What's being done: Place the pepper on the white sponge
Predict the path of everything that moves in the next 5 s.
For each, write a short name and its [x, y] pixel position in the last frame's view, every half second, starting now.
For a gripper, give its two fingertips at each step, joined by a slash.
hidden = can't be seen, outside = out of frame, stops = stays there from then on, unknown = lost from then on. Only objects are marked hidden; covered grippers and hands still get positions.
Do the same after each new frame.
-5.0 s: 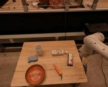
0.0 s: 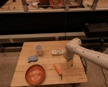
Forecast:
robot's right gripper: [68, 66]/[61, 55] [66, 66]/[60, 56] [65, 67]/[59, 57] [64, 68]/[58, 57] [63, 68]/[57, 58] [62, 69]/[56, 59] [63, 69]/[54, 61] [64, 69]/[53, 64] [63, 71]/[53, 64] [61, 69]/[50, 69] [59, 69]/[49, 72]

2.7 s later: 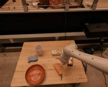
orange carrot: [58, 70] [58, 70] [58, 70] [58, 70] [58, 70] [58, 70] [56, 69] [55, 68] [54, 66] [52, 65] [51, 64]
robot's right gripper: [63, 69]/[56, 59] [64, 69]/[53, 63] [64, 71]/[54, 64] [62, 71]/[52, 66] [60, 69]/[49, 71] [58, 70]/[50, 72] [55, 71]/[53, 71] [54, 69]/[53, 69] [53, 68]/[52, 68] [52, 66]/[52, 66] [51, 64]/[51, 65]

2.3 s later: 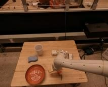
orange carrot: [58, 70] [57, 69] [55, 68] [54, 67] [53, 66] [51, 64] [50, 63] [49, 62] [48, 61] [46, 60] [45, 58]
robot's right gripper: [59, 69]/[49, 72] [57, 71]/[52, 72] [55, 70]/[54, 70] [53, 68]/[53, 69] [53, 67]/[52, 67] [52, 65]/[51, 65] [51, 64]/[50, 64] [50, 62]/[49, 62] [48, 61]/[47, 61] [46, 60]/[45, 60] [44, 59]/[43, 59]

